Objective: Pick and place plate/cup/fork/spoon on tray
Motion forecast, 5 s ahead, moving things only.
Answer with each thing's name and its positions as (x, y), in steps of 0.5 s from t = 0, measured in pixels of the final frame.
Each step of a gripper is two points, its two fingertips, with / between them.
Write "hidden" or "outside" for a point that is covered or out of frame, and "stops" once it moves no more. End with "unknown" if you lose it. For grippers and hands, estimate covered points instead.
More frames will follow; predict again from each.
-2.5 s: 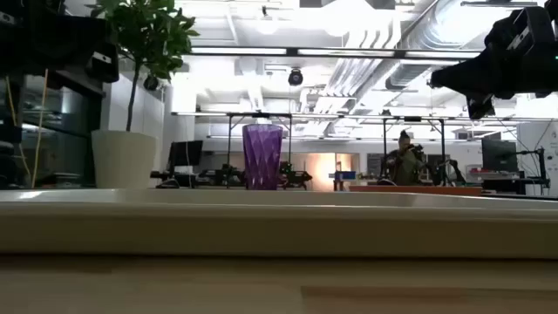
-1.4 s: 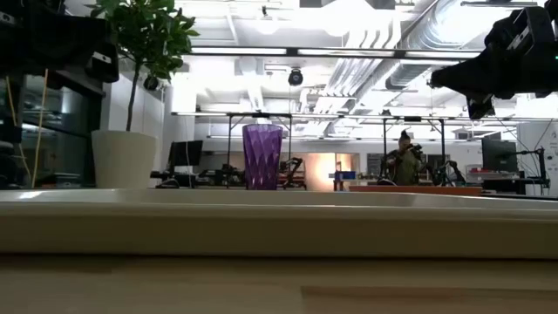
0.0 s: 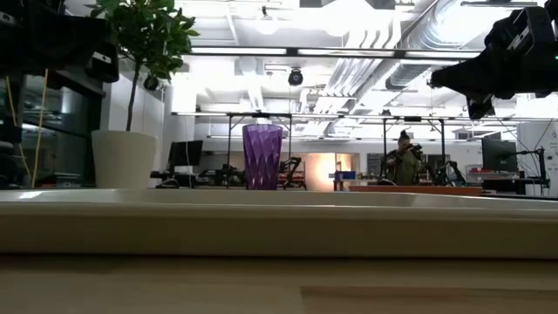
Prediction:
robot's right gripper: (432, 80)/(431, 80) (432, 80)/(432, 80) (439, 25)/(439, 25) (420, 25)/(421, 32) (446, 134)/(470, 135) (464, 187)/(491, 190) (460, 193)/(486, 198) (461, 193)/(486, 198) (461, 202)/(487, 206) (466, 203)/(486, 206) (472, 201)/(475, 201)

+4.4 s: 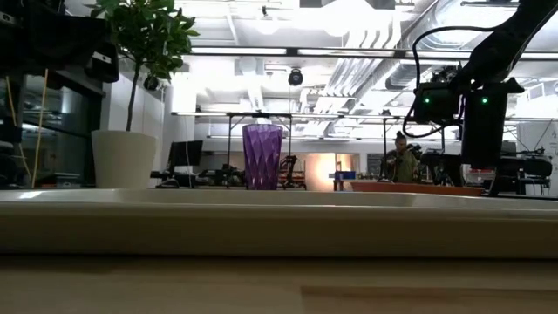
salmon pink plate: (418, 191) (409, 192) (400, 187) (402, 164) (400, 121) (370, 75) (339, 28) (295, 90) (281, 165) (281, 182) (282, 182)
robot's right gripper: (464, 203)/(486, 206) (473, 203)/(480, 204) (460, 185)/(460, 185) (457, 147)/(457, 147) (451, 115)/(451, 115) (395, 87)/(395, 88) (354, 65)/(354, 65) (327, 109)/(327, 109) (324, 159)/(324, 159) (326, 174)/(326, 174) (327, 174)/(327, 174)

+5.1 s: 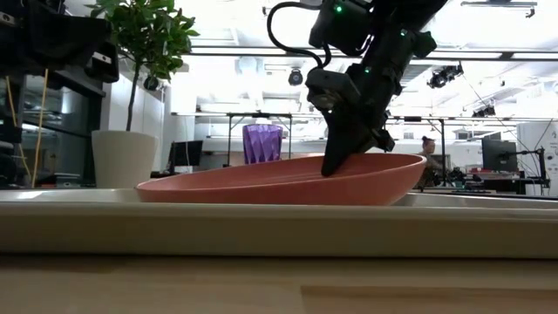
robot's left gripper: (108, 30)/(108, 30) (108, 30)/(108, 30) (108, 30)/(108, 30) (108, 30)/(108, 30) (108, 30)/(108, 30) (108, 30)/(108, 30) (108, 30)/(108, 30) (108, 30)/(108, 30) (108, 30)/(108, 30) (108, 30)/(108, 30) (106, 9)/(106, 9)
robot's right gripper: (327, 174)/(327, 174) (327, 175)/(327, 175) (327, 175)/(328, 175) (322, 172)/(331, 177) (363, 124)/(370, 128) (449, 123)/(453, 126) (354, 49)/(356, 63) (328, 9)/(328, 25) outside outside outside

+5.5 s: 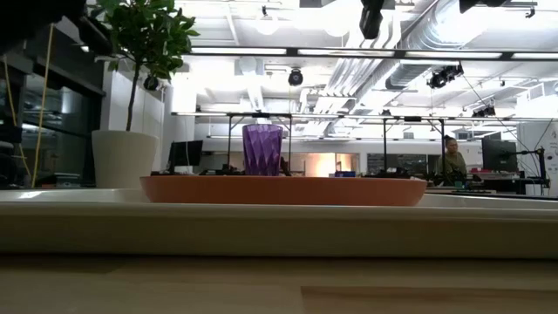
purple faceted cup: (262, 160) (262, 160) (262, 160) (262, 160) (262, 160) (262, 160) (262, 160) (257, 154) (254, 128) (230, 96) (191, 100)
robot's left gripper: outside outside outside (237, 50)/(244, 35) (250, 96)/(257, 90) (259, 106)/(267, 110) (255, 129)/(262, 133) (255, 130)/(256, 132) (260, 121)/(260, 121) (241, 47)/(241, 47) (184, 39)/(184, 39)

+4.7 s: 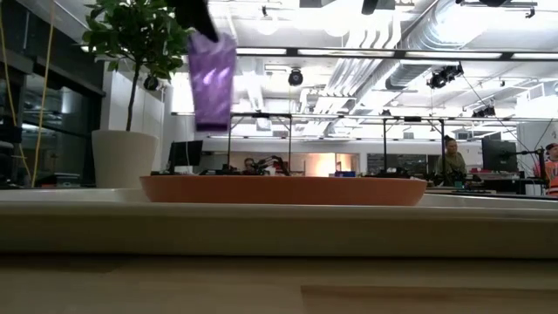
purple faceted cup: (212, 82) (177, 112) (142, 141) (151, 135) (150, 140) stops
robot's left gripper: (217, 42)/(217, 42) (161, 57)/(161, 57) (154, 94)/(154, 94) (163, 87)/(163, 87) (160, 91)/(160, 91) (160, 96)/(160, 95) (158, 96)/(155, 92) (174, 63)/(169, 54) outside outside outside

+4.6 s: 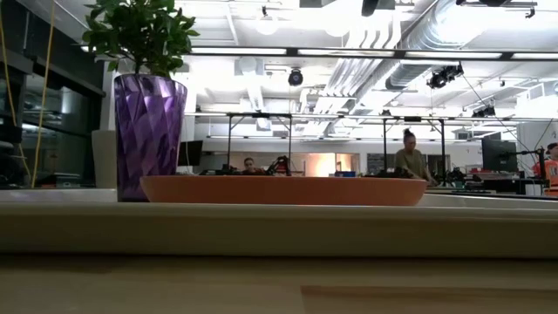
salmon pink plate: (283, 191) (283, 191) (283, 191) (283, 191) (263, 191) (243, 191) stops
robot's right gripper: outside outside (436, 124)/(436, 124) (414, 191)/(414, 191) (391, 193)/(391, 193) (377, 184)/(377, 184) (444, 158)/(444, 158) outside outside outside outside

